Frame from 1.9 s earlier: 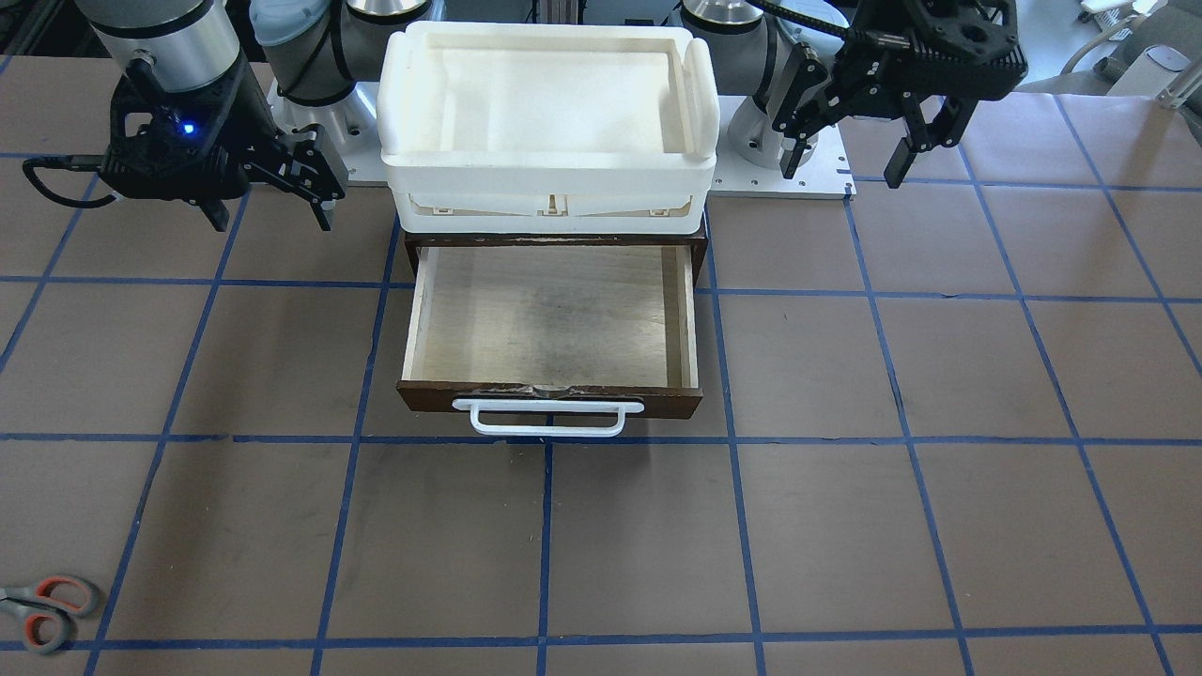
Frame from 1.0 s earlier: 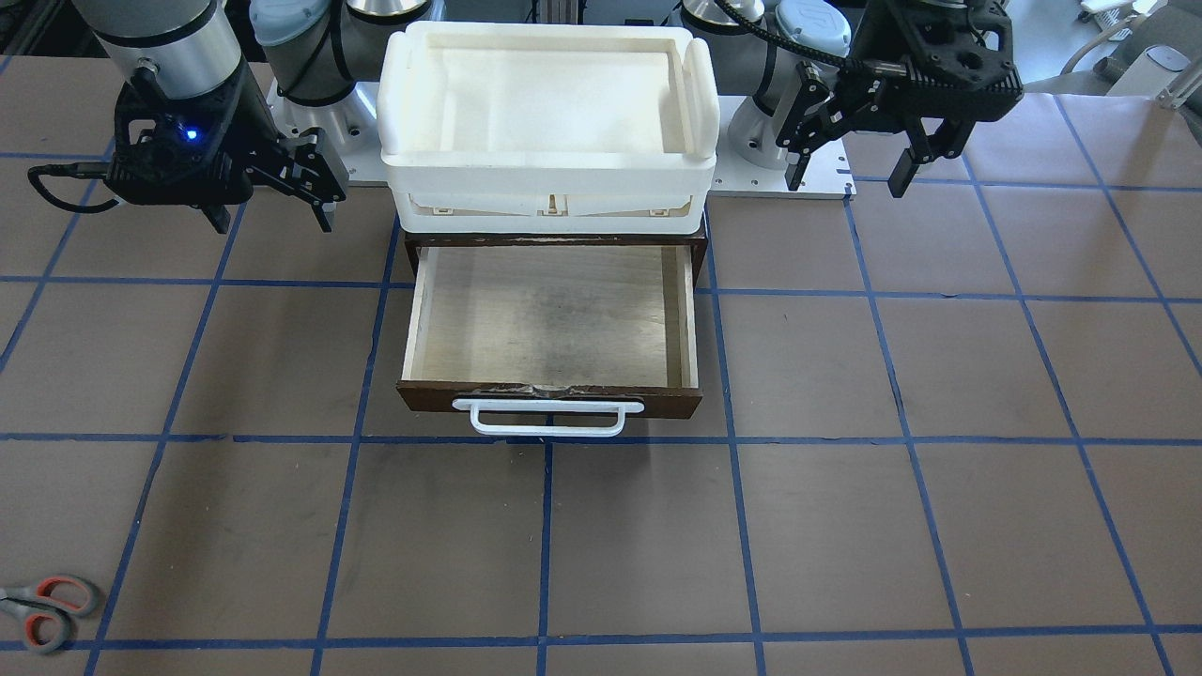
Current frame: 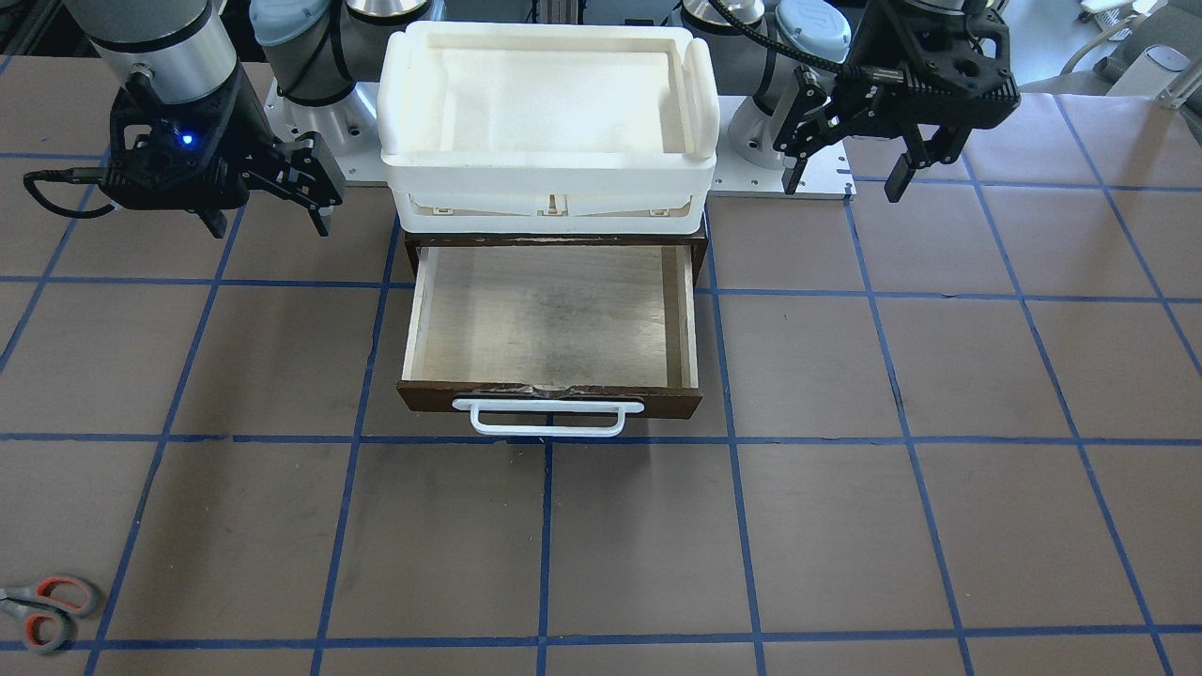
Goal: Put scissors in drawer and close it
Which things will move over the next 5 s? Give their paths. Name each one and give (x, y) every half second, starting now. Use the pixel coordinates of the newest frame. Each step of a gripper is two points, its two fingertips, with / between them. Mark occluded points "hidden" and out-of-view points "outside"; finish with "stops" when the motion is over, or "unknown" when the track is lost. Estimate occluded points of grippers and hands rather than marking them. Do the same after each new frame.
left gripper: (220, 237)/(323, 235) (181, 254)/(289, 235) (147, 286)/(253, 249) (133, 364)/(225, 308) (118, 441)/(196, 368) (74, 477)/(130, 419) (27, 508)/(59, 469) (0, 536)/(20, 507) (0, 561)/(24, 527) outside outside

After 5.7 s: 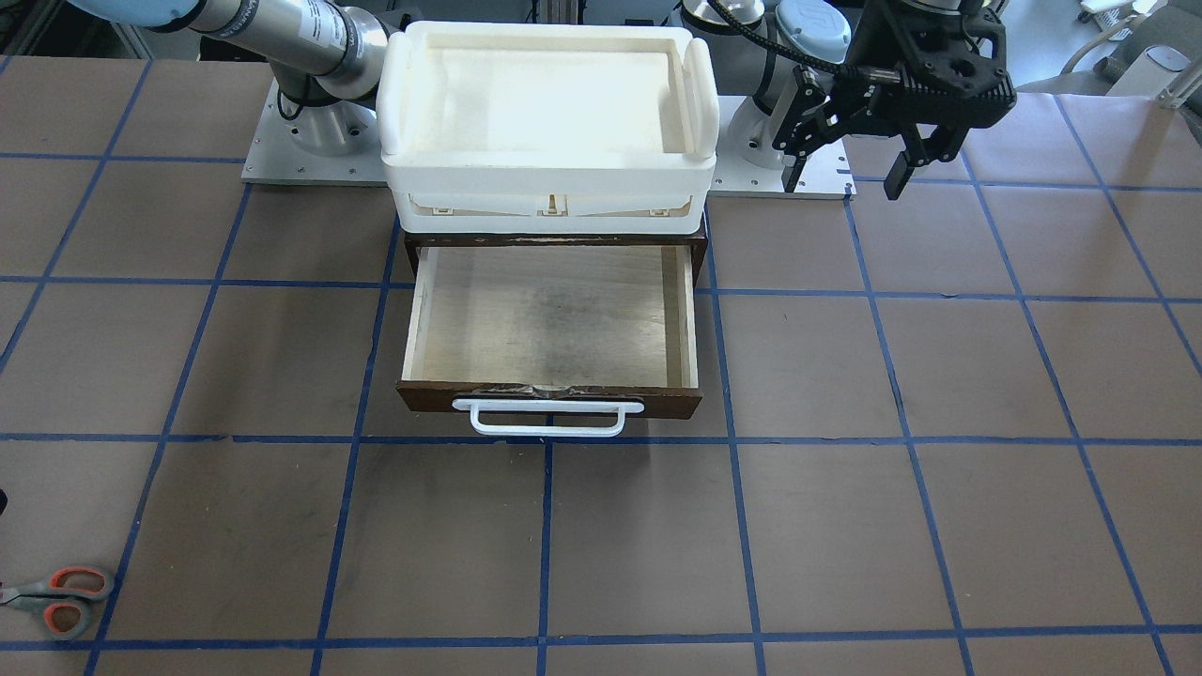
scissors with orange-grey handles: (30, 597) (30, 597) (30, 597) (30, 597) (32, 593) (35, 590) (53, 570) (85, 537) (117, 504) (238, 453) (381, 396)
left gripper: outside outside outside (0, 608)/(8, 578) (5, 606)/(12, 578) (9, 604)/(17, 578) (27, 585)/(35, 561) (57, 552)/(65, 528) (88, 519)/(95, 495) (209, 467)/(215, 444) (355, 409)/(358, 388)

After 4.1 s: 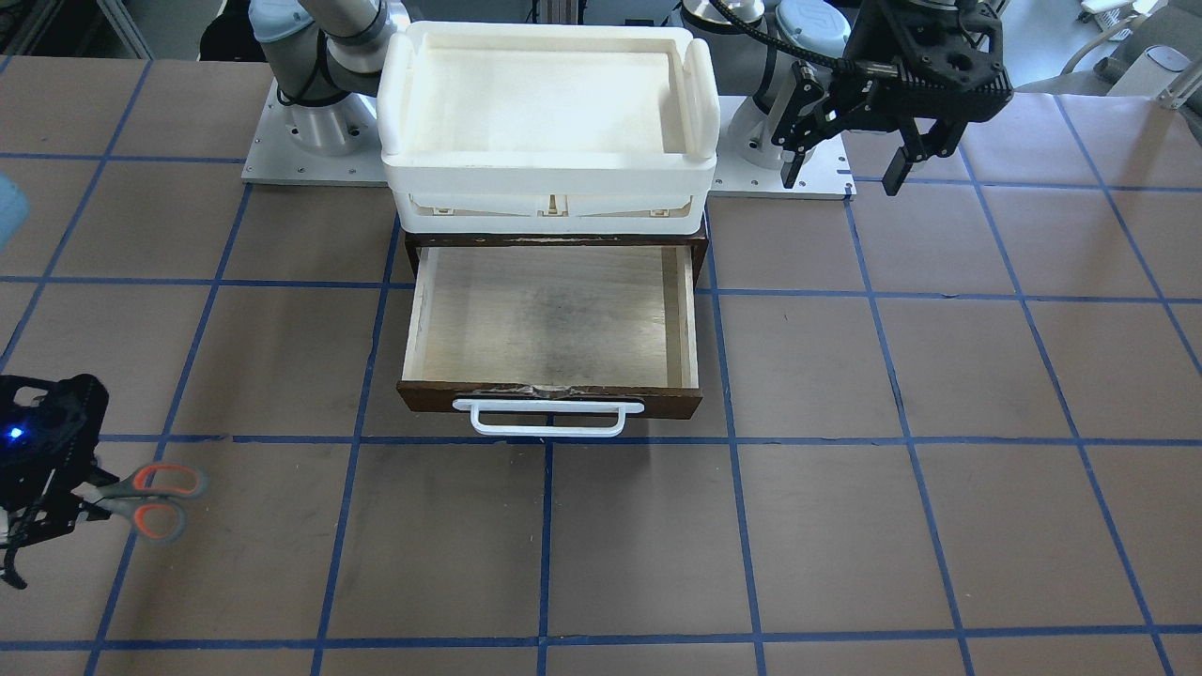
scissors with orange-grey handles: (124, 498) (267, 441) (411, 385) (496, 351) (531, 336) (550, 332) (553, 336) (554, 345) (556, 353) stops
left gripper: (94, 513)/(101, 488) (240, 455)/(245, 433) (385, 397)/(388, 377) (477, 363)/(478, 344) (522, 350)/(522, 330) (548, 347)/(548, 326) (536, 358)/(546, 330) (480, 387)/(522, 351) (425, 415)/(497, 371) (303, 404)/(400, 370) (215, 378)/(324, 359)
right gripper: (787, 186)/(888, 193) (788, 181)/(890, 188) (788, 175)/(891, 183) (789, 171)/(892, 178) (789, 167)/(892, 174) (787, 174)/(891, 181) (787, 174)/(890, 181) (788, 170)/(891, 177) (789, 166)/(892, 174) (791, 191)/(894, 198) (772, 241)/(876, 248)

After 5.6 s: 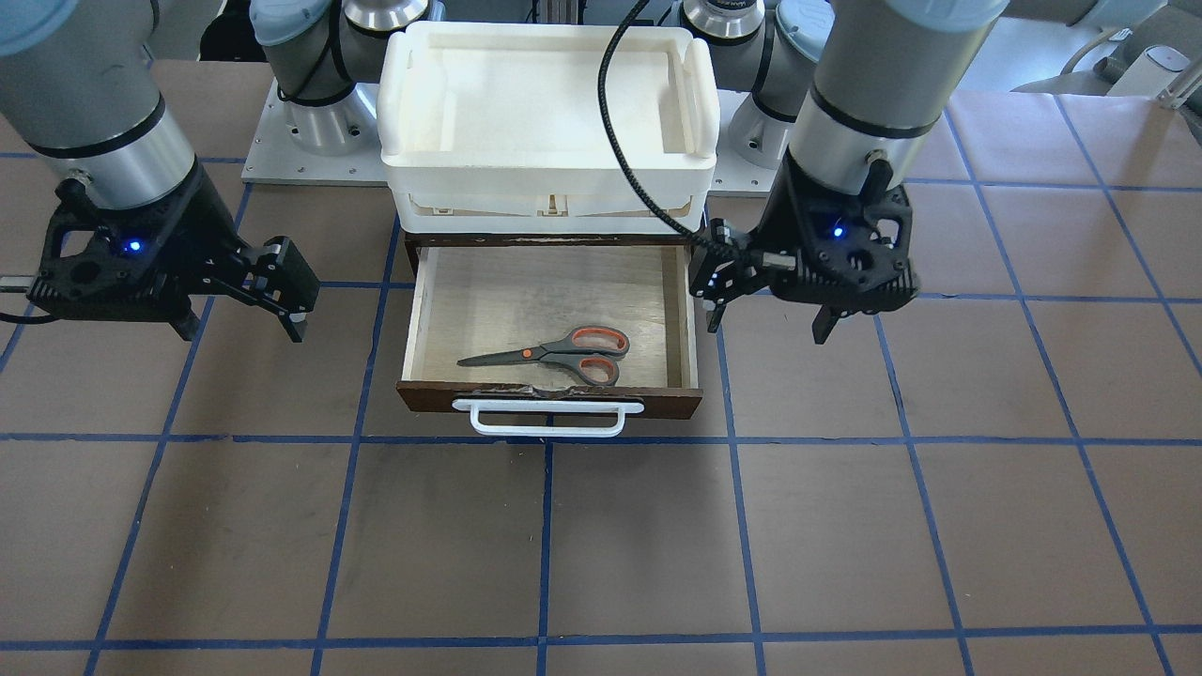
left gripper: (190, 338)/(299, 340) (192, 311)/(299, 315) (194, 283)/(299, 291) (201, 257)/(304, 265) stops
right gripper: (714, 330)/(819, 342) (674, 389)/(778, 397) (636, 445)/(736, 449) (612, 469)/(688, 473) (601, 482)/(659, 484) (590, 494)/(630, 496) (579, 507)/(602, 507) (580, 499)/(600, 499) (580, 487)/(599, 487) (580, 474)/(599, 474) (583, 458)/(602, 458)

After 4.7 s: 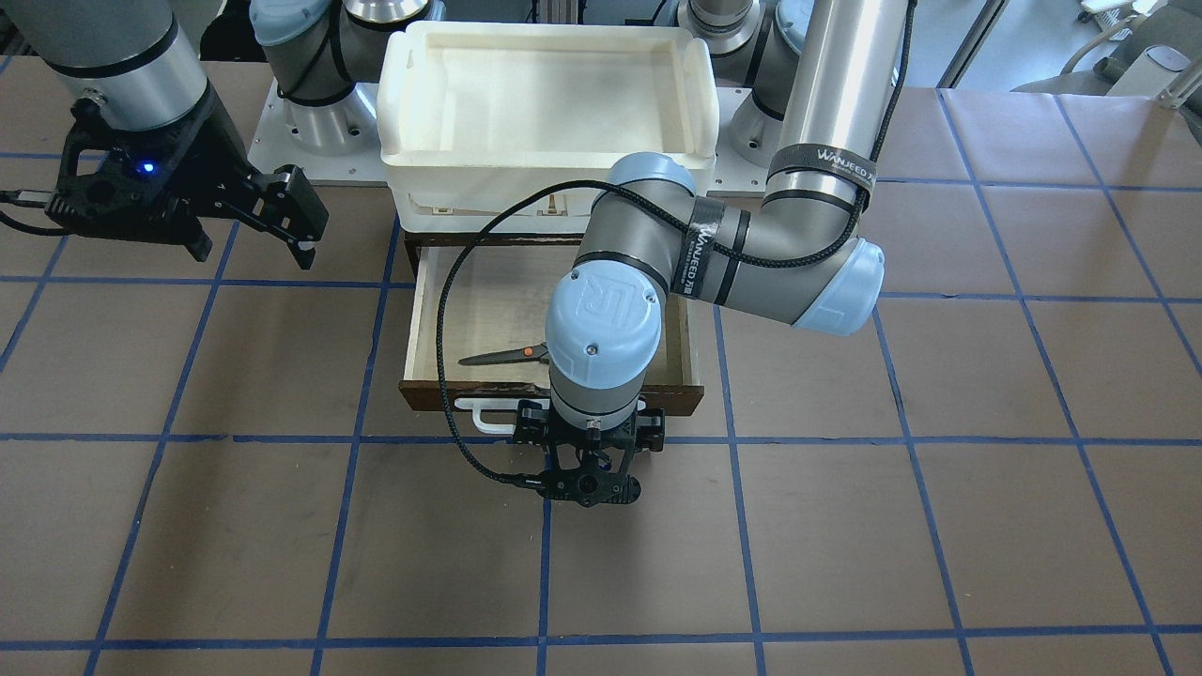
scissors with orange-grey handles: (556, 351) (557, 339) (559, 326) (560, 312) (560, 294) (560, 279) (560, 272) hidden hidden hidden hidden
wooden drawer with white handle: (552, 329) (555, 318) (558, 307) (560, 295) (560, 282) (560, 272) (559, 264) (556, 253) stops
right gripper: (580, 469)/(599, 469) (584, 453)/(603, 453) (589, 437)/(607, 437) (593, 418)/(612, 418) (599, 396)/(618, 396) (604, 378)/(622, 378) (603, 366)/(622, 366) (598, 344)/(617, 344) (590, 337)/(609, 337) (583, 329)/(602, 329) (579, 322)/(599, 323)

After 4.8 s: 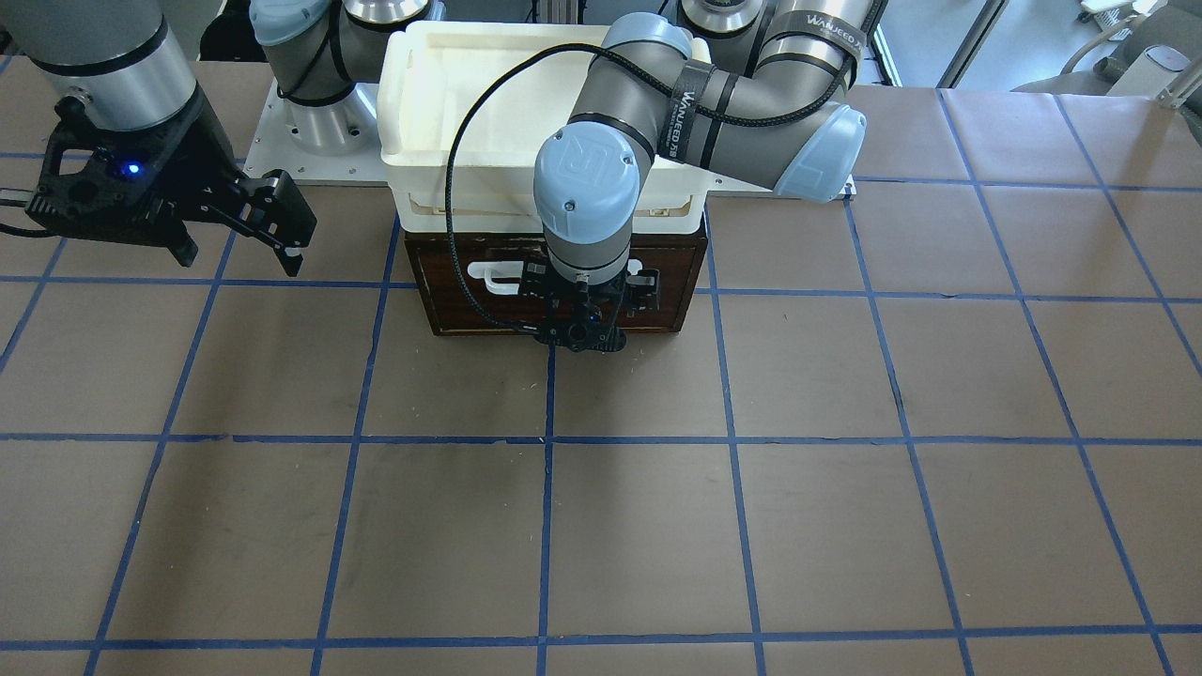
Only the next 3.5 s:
right gripper: (579, 325)/(597, 325) (579, 319)/(602, 320) (607, 306)/(655, 309) (688, 280)/(797, 288) (720, 249)/(827, 252) (751, 217)/(856, 216) (773, 195)/(877, 191) (772, 201)/(875, 197)

